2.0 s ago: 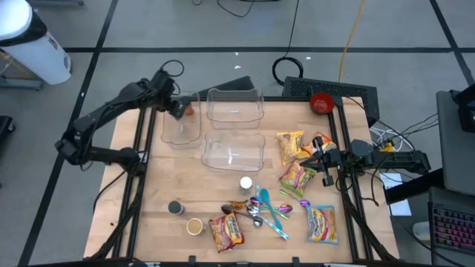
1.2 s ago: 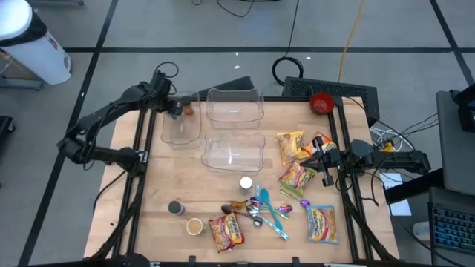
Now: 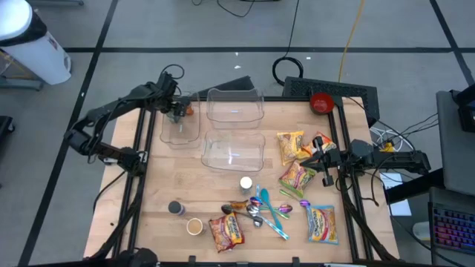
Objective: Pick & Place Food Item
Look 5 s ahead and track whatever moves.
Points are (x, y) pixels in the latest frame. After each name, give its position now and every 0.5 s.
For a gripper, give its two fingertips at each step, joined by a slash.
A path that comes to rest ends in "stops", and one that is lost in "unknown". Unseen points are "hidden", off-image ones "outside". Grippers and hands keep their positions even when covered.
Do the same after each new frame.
robot's left gripper: (167, 107)/(179, 110) (177, 94)/(189, 98) (203, 104)/(208, 118) (218, 136)/(220, 154) (199, 132)/(200, 149) (192, 126)/(195, 142) (191, 132)/(193, 149) (190, 127)/(192, 143) (190, 127)/(192, 142) (193, 127)/(196, 142) (198, 127)/(200, 142)
robot's right gripper: (300, 166)/(300, 166) (300, 166)/(300, 166) (300, 166)/(300, 166) (300, 166)/(300, 166) (302, 164)/(302, 164) (304, 162)/(304, 162) (304, 161)/(304, 161) (309, 163)/(308, 162) (288, 192)/(283, 180) (253, 201)/(252, 189) (247, 206)/(245, 195)

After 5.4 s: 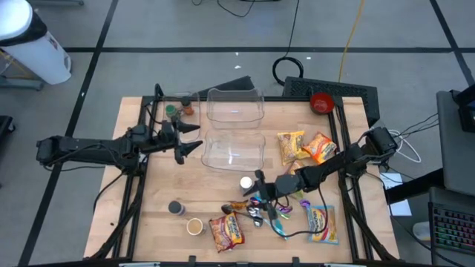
small orange sauce packet: (238, 205) (238, 205) (239, 202) (241, 198) (240, 177) (242, 183) (242, 182) (242, 181) (242, 179) (240, 178) (229, 162)
robot's left gripper: (201, 127)/(203, 141) (201, 127)/(203, 142) (201, 126)/(203, 141) (201, 126)/(202, 139) (206, 141)/(204, 159) (222, 159)/(218, 178) (242, 170)/(238, 189) (243, 169)/(241, 184) (243, 171)/(242, 180) (241, 176)/(241, 177) (232, 158)/(232, 158)
robot's right gripper: (246, 207)/(243, 197) (246, 204)/(244, 197) (244, 199)/(244, 198) (249, 192)/(249, 192) (248, 179)/(248, 179) (249, 180)/(249, 180) (249, 179)/(249, 179) (249, 179)/(249, 179) (250, 180)/(250, 180) (250, 181)/(250, 179) (266, 175)/(267, 162)

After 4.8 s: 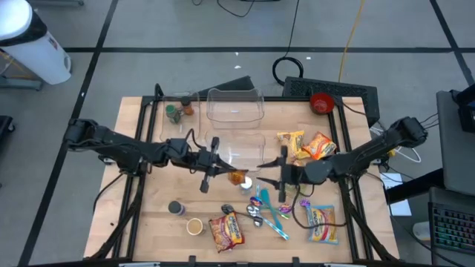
small orange sauce packet: (237, 177) (214, 130) (191, 103) (190, 99) (193, 99) (196, 99) (196, 102) (195, 105) (195, 108) stops
robot's left gripper: (236, 170)/(236, 170) (213, 127)/(214, 127) (187, 95)/(187, 95) (188, 91)/(188, 91) (192, 91)/(192, 91) (195, 95)/(195, 95) (198, 100)/(198, 100) (196, 98)/(201, 100) (199, 103)/(209, 109) (199, 127)/(204, 136) (192, 131)/(195, 141)
robot's right gripper: (257, 177)/(258, 167) (275, 171)/(275, 159) (279, 168)/(280, 156) (279, 168)/(280, 156) (279, 168)/(280, 156) (279, 168)/(280, 156) (279, 168)/(280, 156) (279, 168)/(280, 156) (279, 169)/(279, 157) (274, 174)/(275, 163) (261, 181)/(262, 167)

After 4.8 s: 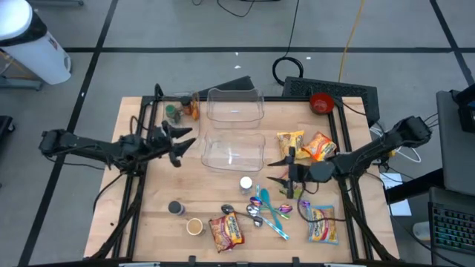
white-capped shaker: (246, 185) (246, 185) (246, 186) (247, 193) (246, 197) (246, 198) (246, 199) (246, 197) (245, 195) (244, 189) (242, 186)
robot's left gripper: (193, 129)/(196, 139) (192, 131)/(195, 141) (193, 131)/(195, 141) (193, 131)/(195, 142) (193, 131)/(195, 142) (193, 132)/(195, 142) (193, 132)/(195, 142) (193, 132)/(195, 142) (193, 132)/(195, 142) (197, 140)/(196, 150) (218, 156)/(219, 167)
robot's right gripper: (266, 176)/(267, 165) (254, 185)/(255, 168) (246, 192)/(245, 176) (250, 201)/(246, 185) (252, 204)/(249, 188) (254, 204)/(253, 188) (246, 208)/(245, 193) (243, 204)/(244, 189) (243, 201)/(243, 192) (241, 192)/(242, 182) (238, 192)/(239, 182)

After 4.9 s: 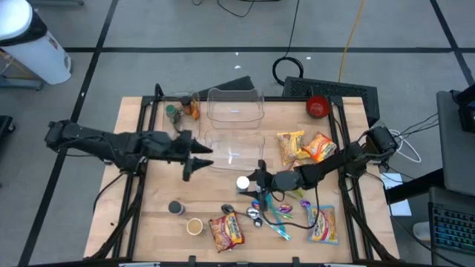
white-capped shaker: (243, 185) (239, 186) (237, 187) (237, 187) (237, 188) (237, 187) (236, 187) (236, 187) (231, 181) (208, 153) (183, 122)
robot's left gripper: (214, 152)/(214, 162) (234, 178)/(232, 191) (241, 180)/(240, 193) (240, 175)/(240, 188) (238, 180)/(237, 193) (238, 180)/(236, 198) (241, 179)/(239, 196) (241, 180)/(240, 191) (236, 172)/(236, 184) (210, 139)/(213, 151) (179, 115)/(187, 121)

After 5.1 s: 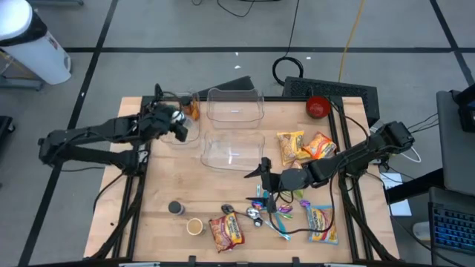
robot's left gripper: (177, 112)/(186, 118) (178, 105)/(187, 108) (180, 105)/(189, 107) (183, 106)/(191, 107) (177, 102)/(193, 106) (189, 116)/(194, 126) (191, 156)/(188, 173) (173, 193)/(178, 210) (174, 196)/(180, 211) (172, 194)/(177, 209) (176, 201)/(180, 214)

